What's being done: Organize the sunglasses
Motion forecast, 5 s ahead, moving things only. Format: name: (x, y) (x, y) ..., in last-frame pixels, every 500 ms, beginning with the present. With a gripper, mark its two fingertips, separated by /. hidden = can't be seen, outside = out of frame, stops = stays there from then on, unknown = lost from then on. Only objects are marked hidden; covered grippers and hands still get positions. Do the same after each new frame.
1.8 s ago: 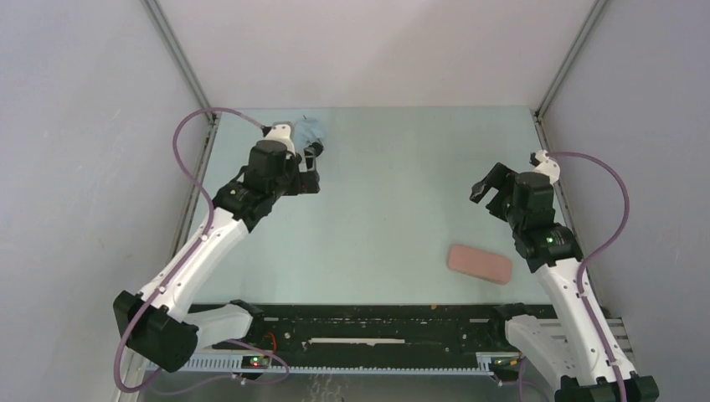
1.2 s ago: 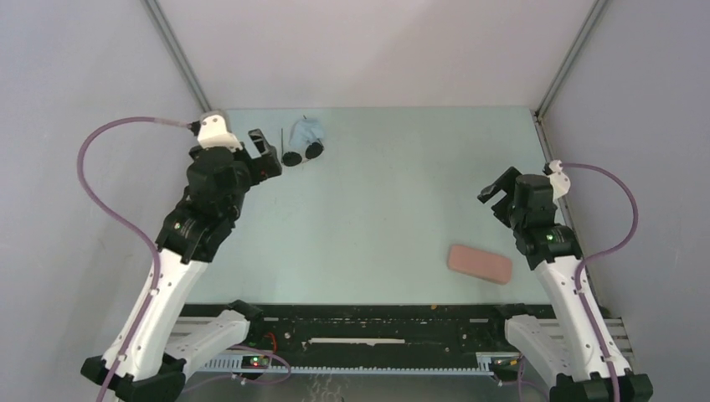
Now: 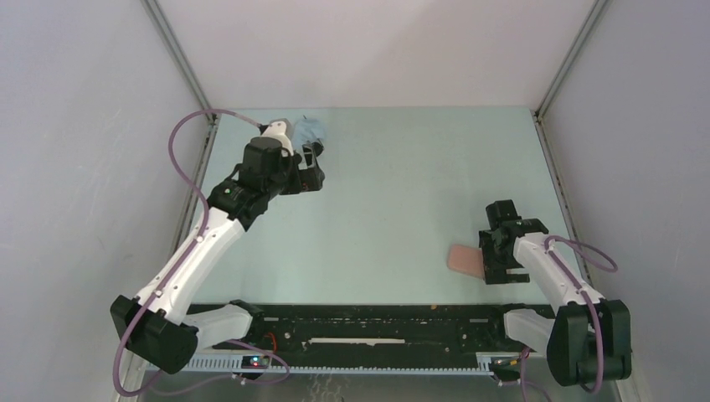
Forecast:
pink glasses case: (480, 263) (462, 233) (458, 227) (458, 227) (455, 220) (430, 217) (402, 222) (395, 227) (395, 227) (395, 227) (388, 206)
robot's left gripper: (291, 177)/(322, 174) (295, 179)/(327, 177) (298, 181)/(329, 179) (305, 184)/(335, 184) (305, 184)/(336, 184) (306, 185)/(336, 185) (303, 184)/(333, 182) (284, 190)/(315, 182) (294, 196)/(324, 188) (306, 195)/(335, 187) (335, 197)/(351, 187)
robot's right gripper: (482, 249)/(487, 279) (449, 223)/(470, 243) (419, 206)/(448, 215) (452, 213)/(473, 235) (447, 214)/(466, 236) (421, 211)/(443, 222) (382, 231)/(409, 226) (377, 224)/(407, 223) (383, 235)/(412, 236) (385, 236)/(408, 237) (387, 208)/(401, 216)

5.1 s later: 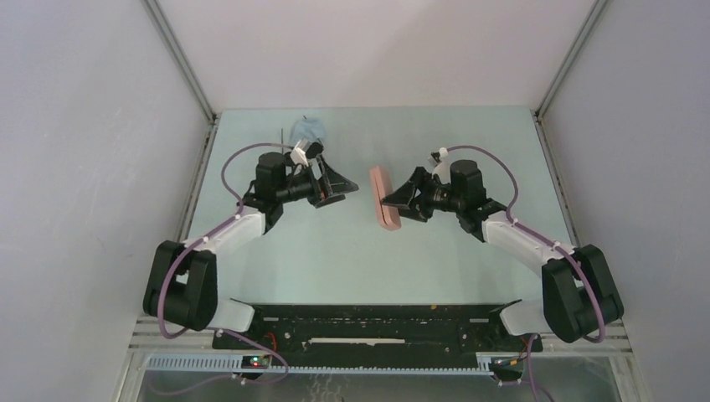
pink glasses case: (385, 198) (380, 197) (375, 197) (370, 199) (366, 202) (370, 202) (369, 200) (365, 202) stops
robot's left gripper: (345, 196)/(357, 186) (359, 192)/(358, 179) (368, 195)/(364, 182) stops
robot's right gripper: (384, 201)/(394, 210) (381, 199)/(387, 210) (377, 197)/(381, 210) (372, 200)/(375, 212) (368, 204)/(371, 216) (376, 201)/(374, 215) (375, 197)/(371, 215) (376, 197)/(372, 214) (389, 185)/(383, 207) (375, 204)/(383, 212) (368, 210)/(372, 219)

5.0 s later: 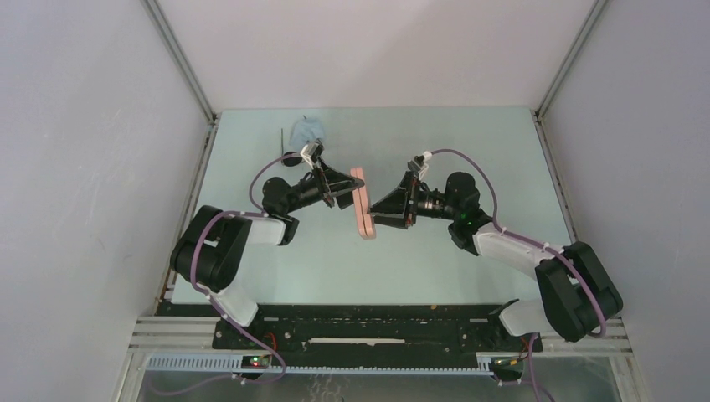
pink glasses case: (363, 203) (363, 201) (362, 199) (364, 193) (366, 186) (368, 185) (373, 193) (375, 198) (376, 207) (377, 210) (384, 207)
robot's left gripper: (368, 191)/(364, 181) (367, 189)/(363, 179) (364, 188)/(360, 177) (359, 187)/(355, 175) (355, 182)/(351, 174) (354, 182)/(350, 178) (360, 188)/(356, 185) (361, 196)/(357, 189) (362, 203)/(357, 197) (364, 206)/(360, 200) (364, 199)/(358, 190)
robot's right gripper: (368, 210)/(371, 219) (361, 214)/(364, 223) (366, 206)/(363, 218) (373, 194)/(366, 212) (378, 183)/(369, 203) (383, 176)/(372, 197) (383, 181)/(371, 206) (395, 189)/(396, 207) (391, 206)/(398, 212) (391, 212)/(392, 213) (401, 211)/(401, 211)

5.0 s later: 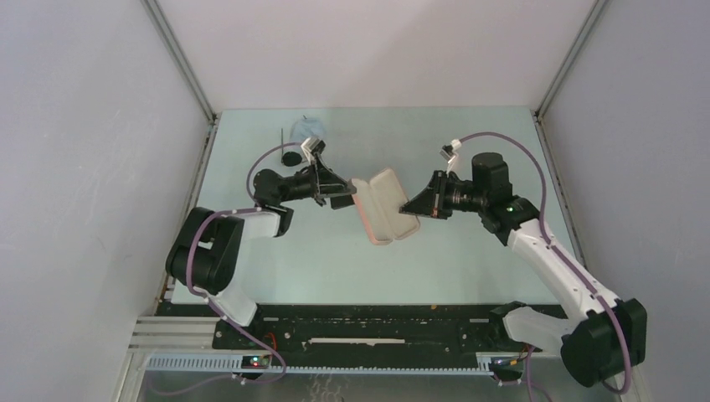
pink glasses case: (385, 207) (428, 185) (427, 176) (420, 187) (418, 192) stops
robot's left gripper: (362, 197)/(356, 188) (338, 184)/(343, 171) (322, 198)/(338, 188) (321, 202)/(338, 193) (322, 202)/(338, 194) (311, 192)/(331, 183) (280, 142)/(306, 129) (283, 128)/(302, 119) (288, 142)/(302, 135) (292, 141)/(302, 134) (298, 137)/(298, 137)
robot's right gripper: (403, 209)/(403, 209) (444, 190)/(444, 190) (439, 173)/(439, 173) (432, 182)/(432, 182) (425, 187)/(437, 175) (426, 150)/(453, 131) (410, 161)/(441, 152) (426, 187)/(457, 187) (425, 190)/(456, 192) stops

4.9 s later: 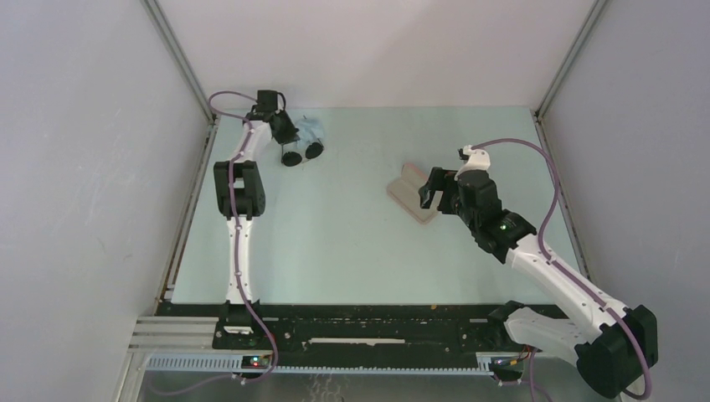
light blue cleaning cloth: (307, 134) (287, 79) (333, 156) (346, 212) (346, 212) (346, 212) (346, 216) stops
robot's left gripper: (298, 138)/(298, 138) (295, 71)/(295, 71) (333, 185)/(340, 184) (310, 198)/(333, 193) (315, 217)/(324, 215) (319, 218)/(320, 217) (322, 231)/(322, 231) (314, 236)/(321, 234) (309, 233)/(324, 226) (317, 244)/(322, 241) (323, 239)/(324, 238)
robot's right gripper: (421, 190)/(450, 192) (430, 185)/(460, 188) (436, 198)/(466, 200) (421, 208)/(450, 207) (386, 233)/(417, 226) (387, 230)/(418, 225) (385, 233)/(416, 227) (374, 242)/(403, 234) (377, 251)/(389, 250) (369, 237)/(378, 239) (365, 236)/(372, 237)

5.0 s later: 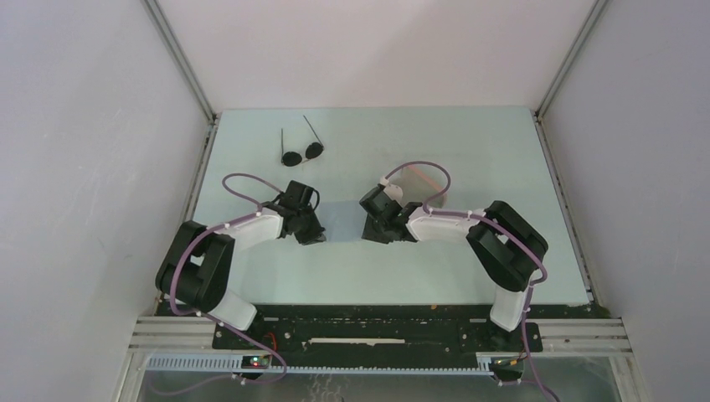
light blue cleaning cloth: (343, 221) (343, 221) (341, 224) (338, 228) (337, 230) (337, 230) (337, 230) (337, 231) (338, 232) (343, 241) (345, 242)
robot's left gripper: (323, 239)/(324, 238) (323, 238)/(323, 238) (321, 240)/(321, 240) (316, 246)/(316, 246) (316, 240)/(316, 240) (318, 241)/(318, 241) (318, 241)/(318, 241) (318, 242)/(318, 242) (318, 246)/(318, 246) (323, 257)/(323, 257) (324, 254)/(324, 254)
robot's right gripper: (364, 236)/(372, 237) (365, 236)/(365, 236) (364, 238)/(364, 238) (365, 236)/(365, 236) (367, 232)/(368, 233) (357, 245)/(366, 246) (357, 247)/(362, 248) (358, 246)/(359, 247) (359, 247)/(359, 247) (369, 261)/(369, 261) (371, 254)/(371, 254)

